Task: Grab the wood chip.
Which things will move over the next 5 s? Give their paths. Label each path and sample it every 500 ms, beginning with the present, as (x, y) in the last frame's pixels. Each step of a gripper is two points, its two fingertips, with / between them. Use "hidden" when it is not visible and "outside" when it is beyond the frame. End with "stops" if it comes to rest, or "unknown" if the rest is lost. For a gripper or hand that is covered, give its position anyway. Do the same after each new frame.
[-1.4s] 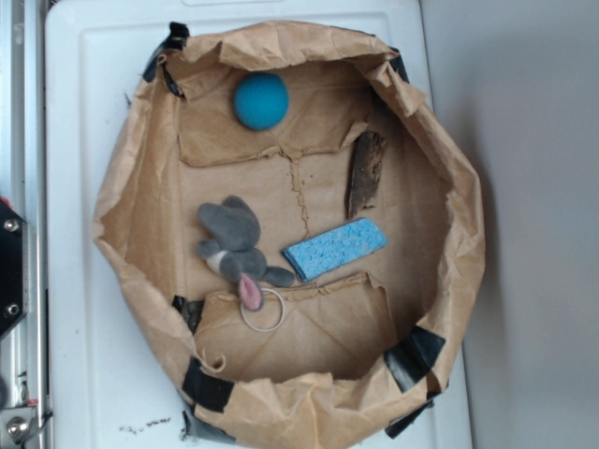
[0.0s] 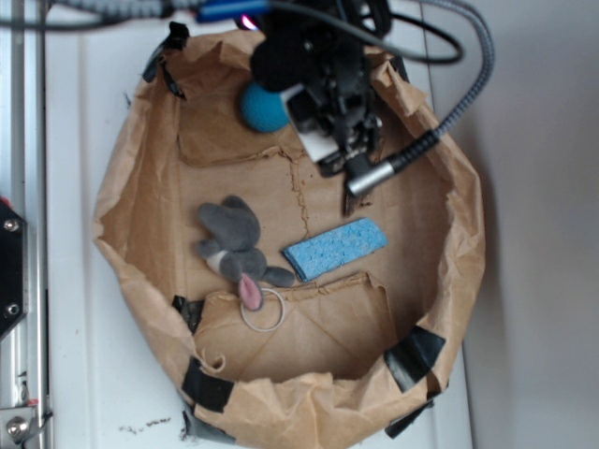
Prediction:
blue sponge: (335, 249) (335, 249) (335, 249) (335, 249) (335, 249) (335, 249) (335, 249) (335, 249) (332, 251) (325, 255) (318, 259)
white ring: (263, 310) (263, 310) (263, 310) (263, 310) (263, 310) (263, 310) (263, 310) (263, 310) (261, 310) (256, 309) (250, 309)
black robot gripper: (324, 155)/(273, 32) (312, 153)/(243, 46) (325, 157)/(227, 70) (362, 169)/(252, 103) (384, 191)/(285, 135) (394, 196)/(300, 143) (399, 205)/(310, 155) (403, 213)/(321, 168) (388, 211)/(326, 173) (362, 216)/(312, 176) (337, 221)/(297, 178)

